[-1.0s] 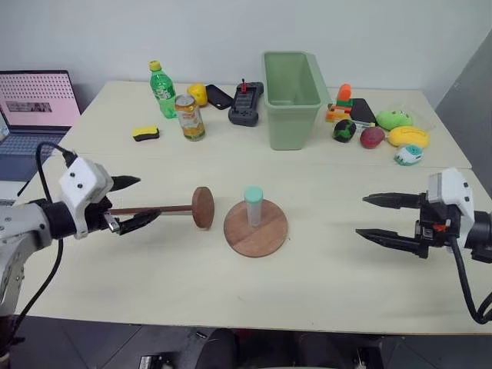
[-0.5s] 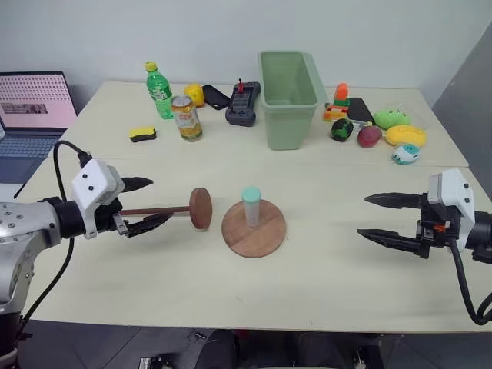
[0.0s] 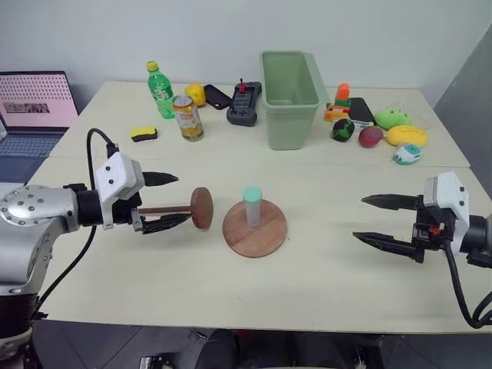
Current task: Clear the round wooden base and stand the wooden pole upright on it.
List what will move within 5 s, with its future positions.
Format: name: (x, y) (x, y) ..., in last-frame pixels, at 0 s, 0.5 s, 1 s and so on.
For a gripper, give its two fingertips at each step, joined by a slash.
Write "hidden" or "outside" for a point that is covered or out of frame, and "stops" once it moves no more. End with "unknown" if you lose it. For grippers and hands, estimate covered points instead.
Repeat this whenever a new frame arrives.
clear bottle with teal cap: (251, 206) (251, 206) (251, 206) (251, 206) (349, 171) (405, 178) (417, 183) stops
left gripper: (179, 179)/(191, 215) (203, 191)/(209, 231) (200, 201)/(204, 241) (202, 198)/(208, 238) (246, 185)/(249, 226) (283, 182)/(286, 220) (293, 185)/(295, 224) (249, 151)/(257, 190) (165, 187)/(168, 224) (165, 198)/(172, 223) (168, 206)/(173, 217)
right gripper: (361, 200)/(352, 234) (307, 194)/(292, 224) (261, 197)/(247, 224) (252, 199)/(242, 216) (350, 169)/(334, 175) (408, 177)/(389, 178) (439, 179)/(406, 176) (419, 124)/(380, 151) (300, 198)/(295, 244) (290, 212)/(285, 258) (289, 215)/(283, 263)

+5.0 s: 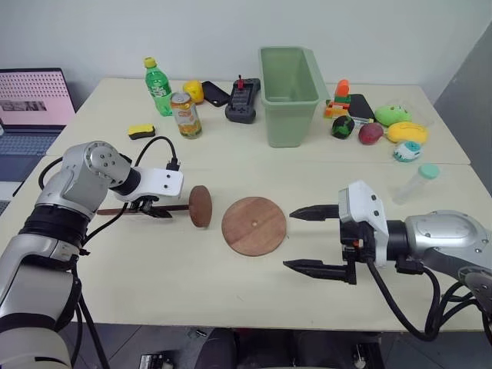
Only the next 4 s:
wooden pole with disc top: (168, 209) (179, 185) (230, 128) (257, 145) (266, 150) (261, 154) (255, 161) stops
left gripper: (168, 206)/(173, 217) (178, 185)/(182, 194) (237, 141)/(240, 147) (265, 157)/(268, 164) (273, 161)/(277, 168) (269, 165)/(273, 171) (265, 174)/(269, 181) (256, 196)/(264, 210) (244, 201)/(250, 224)
right gripper: (289, 215)/(283, 263) (294, 216)/(288, 262) (310, 216)/(300, 261) (309, 219)/(295, 261) (308, 218)/(291, 258) (307, 218)/(291, 257) (307, 218)/(290, 255) (307, 216)/(289, 254) (311, 213)/(292, 250)

